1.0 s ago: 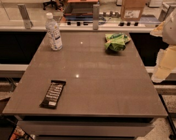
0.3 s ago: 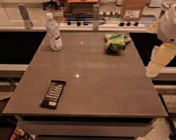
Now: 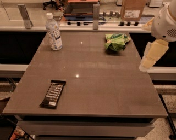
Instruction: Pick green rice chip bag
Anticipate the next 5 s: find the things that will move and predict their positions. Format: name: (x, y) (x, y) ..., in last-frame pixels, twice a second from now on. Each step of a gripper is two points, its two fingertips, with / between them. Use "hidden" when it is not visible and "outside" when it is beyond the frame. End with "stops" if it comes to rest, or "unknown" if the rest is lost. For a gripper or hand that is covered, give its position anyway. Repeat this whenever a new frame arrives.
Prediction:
robot gripper: (143, 69)/(142, 28) (132, 62)/(134, 26) (125, 56)/(131, 25) (120, 54)/(128, 28) (116, 51)/(125, 30) (113, 50)/(121, 32) (112, 50)/(119, 34) (112, 49)/(118, 36) (113, 46)/(116, 40) (114, 44)/(116, 41) (115, 42)/(117, 40)

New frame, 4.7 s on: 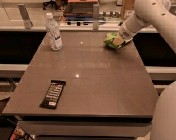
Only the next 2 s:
green rice chip bag: (117, 40) (118, 39) (119, 33) (121, 27) (122, 20)
robot gripper: (114, 44)/(116, 41) (116, 41)/(117, 39) (118, 36)/(119, 33) (120, 29)/(121, 26) (122, 22)/(123, 19)

